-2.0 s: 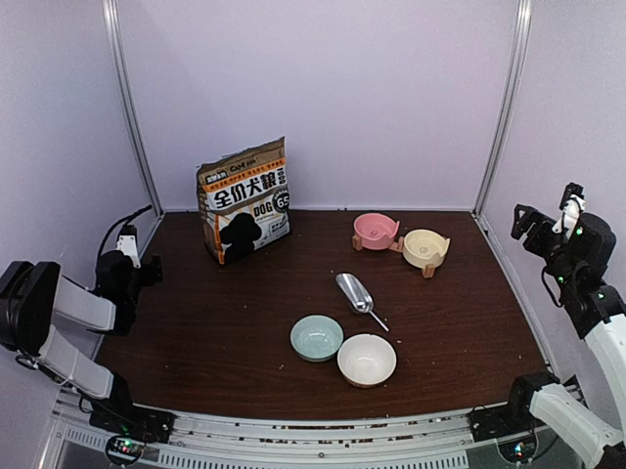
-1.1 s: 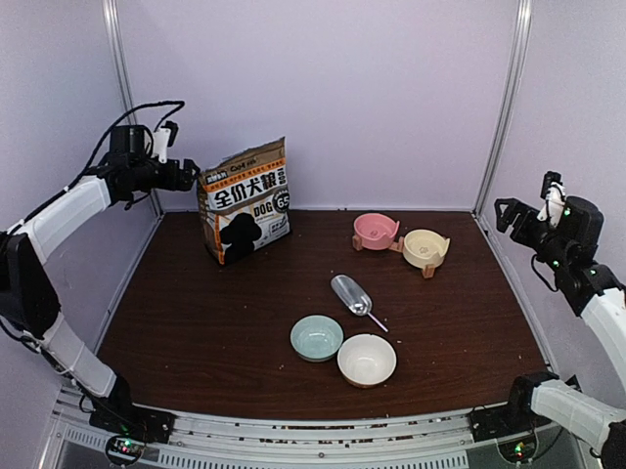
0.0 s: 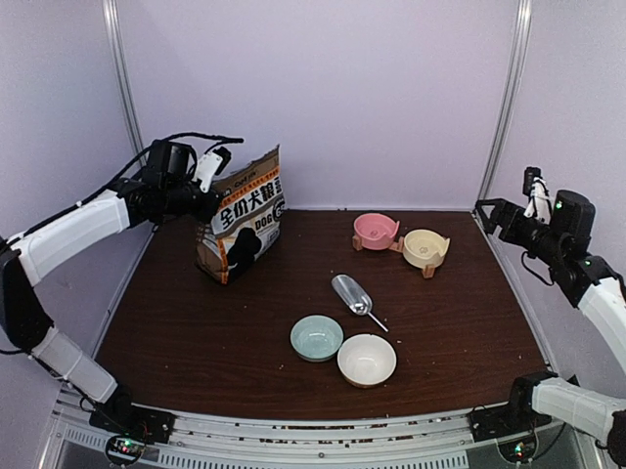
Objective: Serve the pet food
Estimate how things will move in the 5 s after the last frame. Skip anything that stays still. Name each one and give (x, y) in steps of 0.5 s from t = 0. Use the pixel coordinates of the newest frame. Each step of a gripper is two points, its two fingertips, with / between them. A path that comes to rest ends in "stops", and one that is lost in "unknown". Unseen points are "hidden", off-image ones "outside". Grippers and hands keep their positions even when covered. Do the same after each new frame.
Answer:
dog food bag: (241, 217) (241, 266) (241, 277) stops
robot's left gripper: (221, 198)/(222, 198) (238, 253)/(253, 260) (201, 209)/(227, 201) (211, 225)/(236, 218) (224, 225)/(245, 220) (232, 223)/(235, 223) (226, 222)/(227, 222) (224, 222)/(225, 222) (220, 223)/(221, 223) (217, 223)/(218, 223) (211, 222)/(211, 222)
robot's right gripper: (476, 203)/(502, 212) (393, 228)/(415, 239) (336, 214)/(359, 225) (287, 218)/(313, 227) (277, 222)/(303, 229) (270, 219)/(296, 226) (242, 210)/(259, 215) (229, 207)/(238, 210) (224, 215)/(227, 215) (223, 216)/(223, 216) (238, 220)/(238, 220)

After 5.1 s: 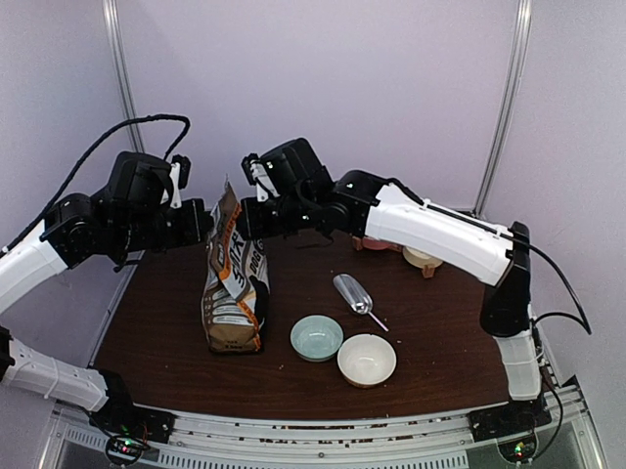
robot's left gripper: (210, 222)/(211, 221) (211, 223)/(211, 223) (216, 224)/(217, 224) (219, 226)/(219, 225) (218, 228)/(219, 228) (211, 230)/(212, 229) (200, 227)/(201, 227) (189, 214)/(208, 211) (195, 220)/(224, 219) (214, 224)/(214, 224) (218, 226)/(219, 226)
robot's right gripper: (240, 222)/(241, 222) (227, 207)/(241, 208) (224, 207)/(234, 208) (222, 216)/(229, 217) (217, 220)/(217, 220) (229, 224)/(229, 224) (241, 223)/(242, 223) (246, 210)/(256, 209) (239, 208)/(256, 207) (229, 206)/(251, 206) (226, 221)/(243, 223)

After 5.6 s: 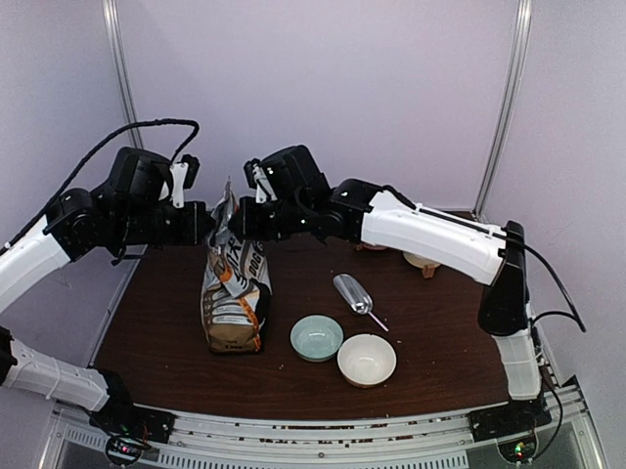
metal scoop: (357, 298) (357, 298) (357, 298) (357, 298) (357, 298) (353, 269) (344, 247) (333, 251) (328, 255) (328, 257) (328, 250)
robot's left gripper: (212, 224)/(212, 224) (192, 223)/(193, 223) (150, 213)/(184, 208) (170, 235)/(202, 229) (174, 237)/(205, 230) (174, 218)/(204, 213) (251, 211)/(280, 210) (275, 234)/(301, 231) (289, 237)/(299, 236) (296, 243)/(297, 242) (290, 234)/(290, 233)
robot's right gripper: (235, 223)/(235, 223) (286, 212)/(287, 212) (343, 278)/(366, 272) (371, 318)/(385, 312) (369, 321)/(376, 317) (373, 310)/(375, 309) (358, 277)/(359, 275) (354, 277)/(356, 274) (353, 279)/(355, 276) (353, 284)/(359, 273) (374, 237)/(396, 229)

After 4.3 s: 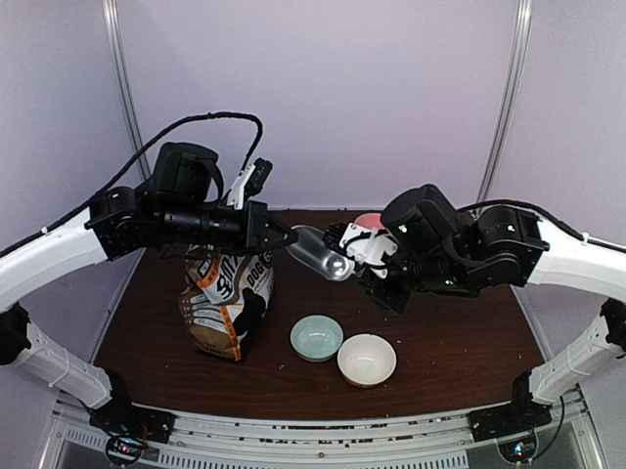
dog food bag: (228, 279) (228, 279) (228, 279) (228, 279) (228, 279) (228, 279) (228, 279) (228, 279) (227, 278) (212, 262) (194, 242)
metal scoop: (328, 257) (329, 256) (327, 238) (329, 236) (330, 237) (330, 235) (346, 232) (353, 243) (355, 249) (368, 244) (368, 248)
robot's left gripper: (295, 239)/(296, 239) (291, 241)/(292, 241) (285, 224)/(286, 224) (286, 222)/(286, 221) (288, 224)/(289, 224) (288, 223)/(289, 223) (234, 198)/(257, 191) (184, 219)/(212, 222) (195, 224)/(213, 227) (191, 200)/(191, 200) (195, 188)/(195, 188)
robot's right gripper: (355, 278)/(357, 275) (366, 251)/(393, 227) (371, 238)/(372, 243) (364, 242)/(362, 247) (362, 243)/(360, 247) (359, 246)/(359, 247) (373, 241)/(374, 241) (379, 252)/(381, 252) (380, 256)/(381, 256) (388, 249)/(391, 249) (386, 252)/(389, 251)

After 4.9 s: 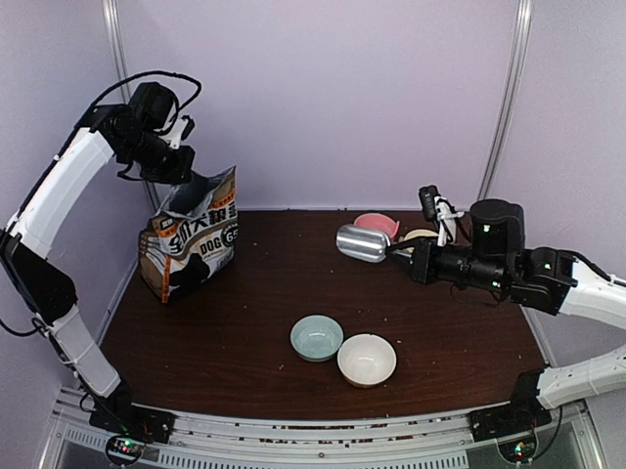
dog food bag: (190, 237) (227, 274) (243, 288) (243, 288) (242, 283) (251, 283) (253, 281) (250, 280) (243, 282) (237, 287) (235, 287)
metal scoop: (371, 245) (351, 267) (331, 292) (291, 292) (278, 283) hidden hidden hidden hidden hidden hidden
robot's left gripper: (190, 180)/(191, 181) (266, 272)/(266, 272) (293, 287)/(294, 287) (294, 284)/(295, 284) (273, 259)/(273, 259) (208, 230)/(239, 228) (177, 284)/(201, 278) (196, 286)/(197, 286) (196, 287)/(197, 287) (186, 258)/(213, 256) (243, 261)/(277, 269)
robot's right gripper: (388, 250)/(391, 250) (369, 268)/(371, 268) (347, 296)/(350, 295) (310, 293)/(313, 293) (302, 283)/(305, 283) (299, 280)/(303, 280) (298, 277)/(301, 277) (281, 279)/(284, 279) (260, 295)/(262, 294) (249, 294)/(251, 295) (252, 286)/(254, 287)

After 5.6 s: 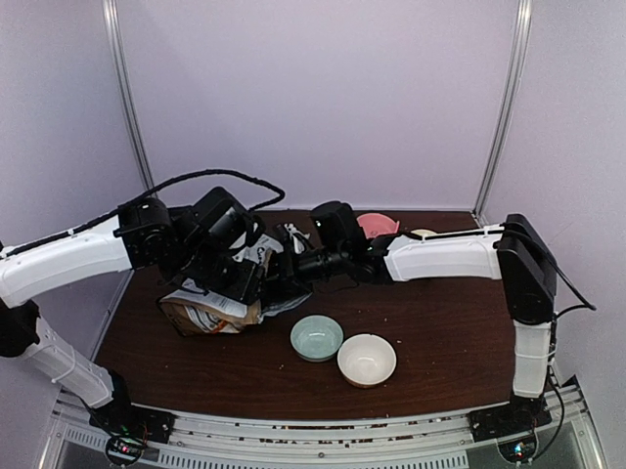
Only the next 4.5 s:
dog food bag: (233, 287) (224, 281) (224, 281) (230, 282) (230, 282) (228, 282) (238, 282) (258, 282) (267, 277) (267, 278)
metal scoop: hidden (268, 274) (272, 268) (287, 267) (287, 268) (275, 263) (277, 248) (296, 221) (317, 199) (315, 180)
robot's left gripper: (240, 282)/(264, 290) (230, 271)/(231, 271) (229, 269)/(230, 269) (238, 269)/(239, 269) (239, 268)/(240, 269) (236, 263)/(236, 263) (232, 254)/(233, 255) (260, 239)/(260, 239) (241, 220)/(251, 223) (240, 178)/(263, 190)
robot's right gripper: (254, 282)/(256, 283) (284, 273)/(285, 274) (293, 267)/(294, 269) (308, 265)/(309, 267) (309, 265)/(310, 268) (298, 262)/(299, 265) (296, 246)/(297, 249) (318, 220)/(320, 222) (340, 188)/(342, 189) (336, 173)/(337, 175)

